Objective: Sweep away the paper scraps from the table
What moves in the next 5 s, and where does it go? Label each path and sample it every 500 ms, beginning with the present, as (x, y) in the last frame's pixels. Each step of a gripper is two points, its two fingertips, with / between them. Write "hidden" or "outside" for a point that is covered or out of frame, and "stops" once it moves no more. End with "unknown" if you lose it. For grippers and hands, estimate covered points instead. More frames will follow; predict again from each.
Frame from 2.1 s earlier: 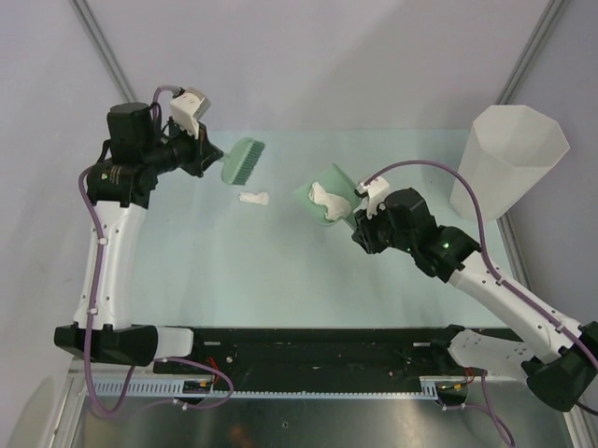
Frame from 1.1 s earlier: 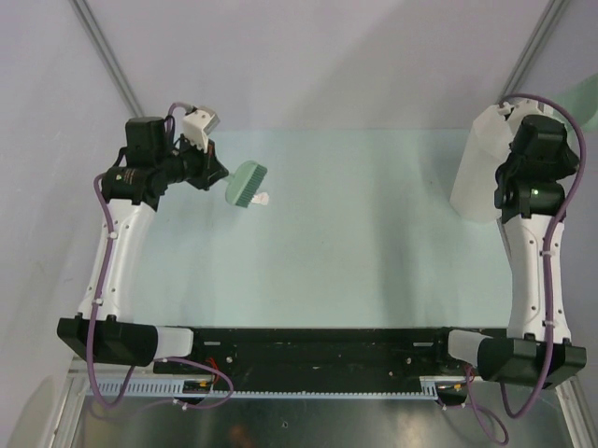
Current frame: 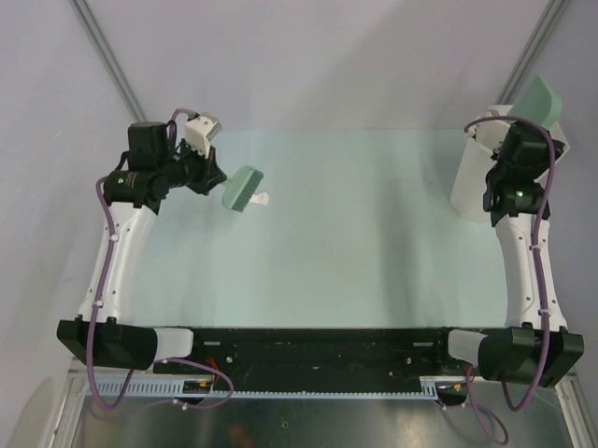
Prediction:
green hand brush: (238, 188) (231, 185) (233, 190) (258, 204) (267, 206) (249, 183) (239, 173) (239, 181) (238, 185) stops
green dustpan: (537, 106) (354, 138) (295, 195) (283, 219) (284, 221) (332, 162) (422, 123) (535, 115) (529, 110) (519, 113) (542, 107)
small white paper scrap: (254, 198) (254, 198) (255, 198) (279, 215) (290, 230) (335, 177) hidden hidden hidden hidden hidden
robot's left gripper: (224, 176)/(225, 176) (230, 177)/(230, 177) (235, 179)/(235, 179) (258, 190)/(258, 190) (263, 195)/(264, 196) (233, 159)/(233, 159) (229, 163)/(229, 163) (230, 170)/(230, 171) (230, 173)/(231, 174) stops
robot's right gripper: (551, 151)/(559, 143) (380, 163)/(388, 156) (320, 237)/(324, 232) (315, 241)/(320, 236) (316, 249)/(321, 244) (328, 222)/(333, 217) (487, 155)/(498, 151) (557, 165)/(565, 157) (551, 155)/(558, 146) (544, 158)/(550, 149) (557, 157)/(563, 148)

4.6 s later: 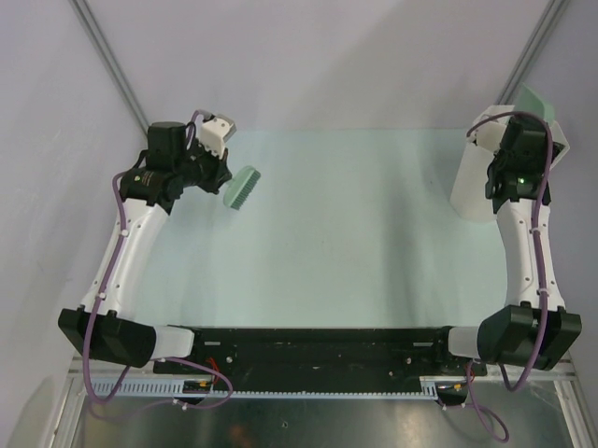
green hand brush: (237, 187) (238, 188) (238, 188) (239, 188) (239, 188) (248, 192) (318, 190) (341, 209) (343, 217) stops
green dustpan: (532, 112) (546, 105) (484, 82) (397, 117) (343, 186) (340, 216) stops
robot's left gripper: (230, 175)/(230, 175) (230, 176)/(231, 176) (230, 176)/(231, 176) (231, 176)/(232, 176) (231, 176)/(231, 176) (241, 180)/(242, 180) (309, 167)/(309, 167) (356, 204)/(357, 204) (364, 206)/(367, 237) (366, 191)/(375, 229) (247, 203)/(270, 222)
robot's right gripper: (555, 155)/(561, 146) (566, 148)/(573, 140) (551, 130)/(558, 122) (422, 154)/(431, 147) (358, 233)/(365, 231) (340, 248)/(367, 243) (378, 212)/(412, 213) (430, 223)/(464, 233) (426, 228)/(459, 237) (423, 228)/(456, 235) (410, 225)/(440, 228)

